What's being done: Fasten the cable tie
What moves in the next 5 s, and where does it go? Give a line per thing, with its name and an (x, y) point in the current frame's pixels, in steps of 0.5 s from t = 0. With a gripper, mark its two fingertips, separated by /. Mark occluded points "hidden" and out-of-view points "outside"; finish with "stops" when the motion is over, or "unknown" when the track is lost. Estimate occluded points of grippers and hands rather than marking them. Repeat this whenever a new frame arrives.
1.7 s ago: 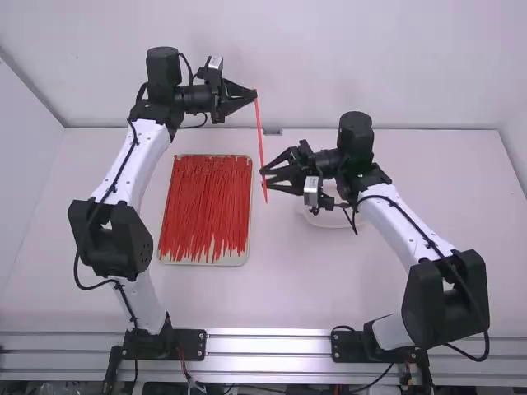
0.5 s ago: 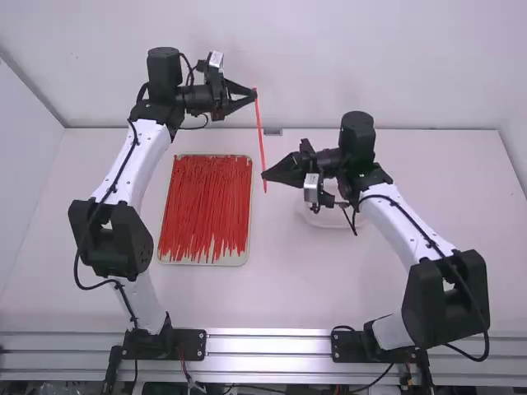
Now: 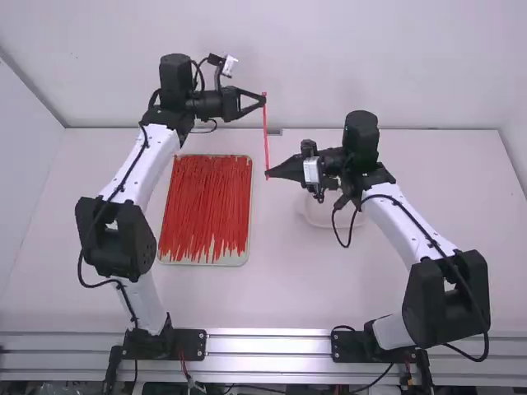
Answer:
red cable tie: (265, 136) (269, 137) (272, 138) (274, 136) (277, 138) (278, 144) (278, 151) (277, 157) stops
robot's left gripper: (265, 100)/(265, 100) (274, 106)/(274, 106) (275, 108)/(275, 108) (275, 116)/(275, 116) (274, 114)/(274, 114) (275, 123)/(275, 123) (280, 135)/(280, 135) (280, 139)/(280, 139) stops
robot's right gripper: (266, 175)/(266, 175) (273, 170)/(273, 170) (267, 174)/(267, 174) (271, 163)/(271, 163) (276, 139)/(276, 139) (279, 149)/(279, 149) (275, 160)/(275, 160) stops

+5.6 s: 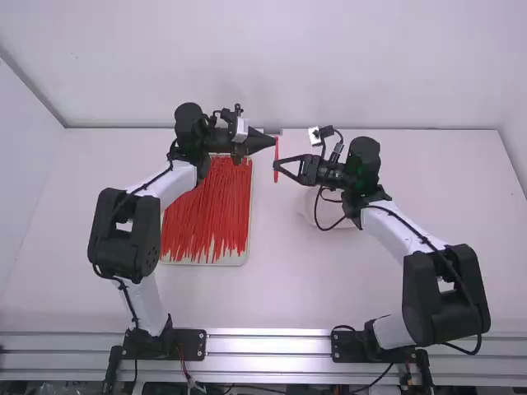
red cable tie: (276, 160) (276, 160) (276, 161) (276, 162) (276, 163) (278, 163) (279, 164) (278, 167) (278, 170) (281, 172) (283, 174)
robot's left gripper: (277, 142)/(277, 142) (277, 143)/(277, 143) (277, 146)/(277, 146) (278, 149)/(278, 149) (279, 153)/(279, 153) (280, 151)/(280, 151) (282, 151)/(282, 151) (282, 157)/(282, 157) (282, 160)/(282, 160) (288, 164)/(288, 164) (288, 164)/(288, 164)
robot's right gripper: (274, 164)/(274, 164) (274, 164)/(274, 164) (274, 160)/(274, 160) (275, 159)/(275, 159) (277, 158)/(277, 158) (278, 156)/(278, 156) (281, 152)/(281, 152) (285, 142)/(289, 145) (289, 141)/(294, 144) (287, 146)/(290, 149) (283, 150)/(285, 151)

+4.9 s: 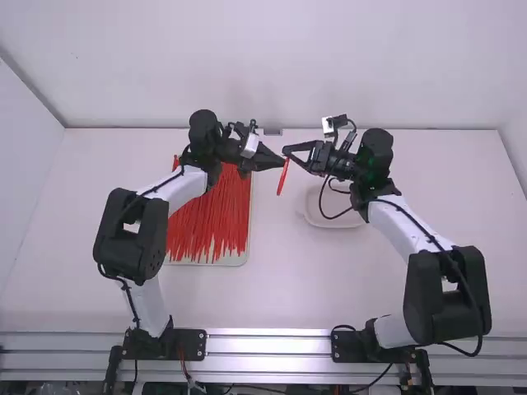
red cable tie: (283, 174) (284, 174) (285, 172) (285, 170) (286, 168) (288, 160) (290, 151) (291, 153) (291, 161) (291, 169) (284, 174)
robot's left gripper: (288, 164)/(288, 164) (288, 163)/(288, 163) (289, 163)/(289, 163) (289, 164)/(289, 164) (289, 164)/(289, 164) (292, 179)/(292, 179) (292, 178)/(292, 178) (283, 169)/(283, 169) (273, 160)/(273, 160) (271, 156)/(270, 160) (283, 158)/(279, 171)
robot's right gripper: (283, 150)/(284, 151) (285, 149)/(285, 149) (287, 147)/(287, 147) (288, 146)/(288, 146) (292, 135)/(292, 135) (298, 109)/(298, 109) (298, 111)/(298, 111) (301, 112)/(301, 112) (295, 124)/(295, 124) (292, 133)/(292, 133) (284, 138)/(284, 138)

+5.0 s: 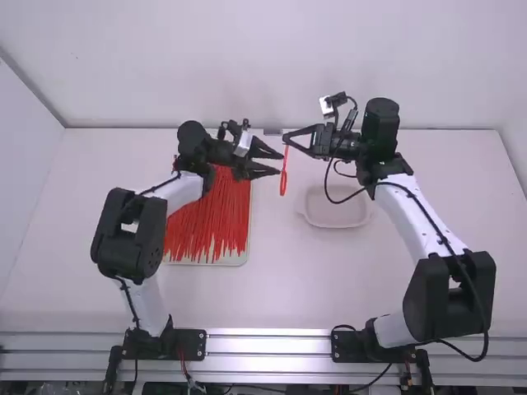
red cable tie: (284, 174) (284, 174) (283, 173) (284, 172) (286, 165) (289, 159) (293, 152) (291, 145) (284, 135) (287, 135) (302, 142)
robot's left gripper: (283, 158)/(279, 171) (285, 160)/(281, 173) (290, 166)/(287, 176) (289, 171)/(289, 171) (290, 166)/(290, 166) (291, 169)/(291, 169) (290, 177)/(290, 177) (287, 164)/(287, 164) (283, 158)/(283, 158) (283, 158)/(283, 158) (284, 141)/(281, 170)
robot's right gripper: (284, 138)/(284, 138) (284, 137)/(284, 137) (284, 136)/(284, 136) (286, 132)/(286, 132) (289, 124)/(289, 124) (298, 115)/(298, 115) (308, 109)/(308, 109) (294, 121)/(300, 130) (270, 143)/(275, 146) (272, 144)/(274, 145) (277, 151)/(277, 151)

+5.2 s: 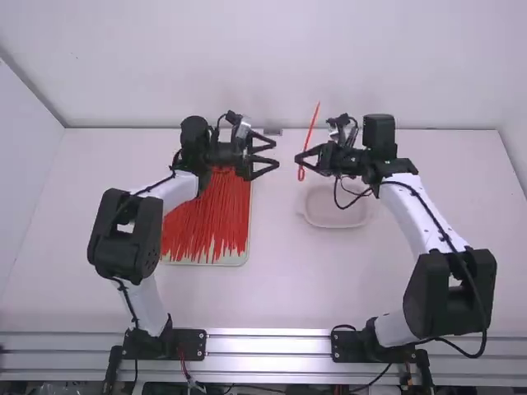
red cable tie: (308, 144) (324, 156) (342, 181) (338, 192) (334, 204) (333, 208) stops
robot's left gripper: (274, 144)/(277, 163) (246, 163)/(260, 170) (228, 166)/(242, 169) (235, 167)/(249, 171) (235, 166)/(248, 170) (226, 165)/(244, 168) (220, 162)/(238, 168) (206, 174)/(222, 178) (188, 207)/(195, 208) (179, 235)/(179, 235) (178, 239)/(178, 239)
robot's right gripper: (297, 159)/(297, 159) (315, 170)/(315, 170) (332, 193)/(332, 193) (333, 193)/(333, 193) (318, 190)/(346, 196) (317, 198)/(346, 205) (340, 197)/(367, 203) (358, 216)/(378, 216) (362, 248)/(368, 248) (370, 236)/(370, 236) (375, 228)/(375, 228)

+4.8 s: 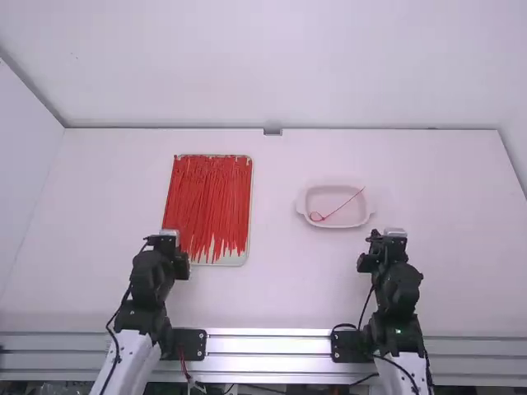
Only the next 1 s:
robot's left gripper: (180, 245)/(180, 245) (176, 233)/(176, 233) (171, 227)/(171, 227)

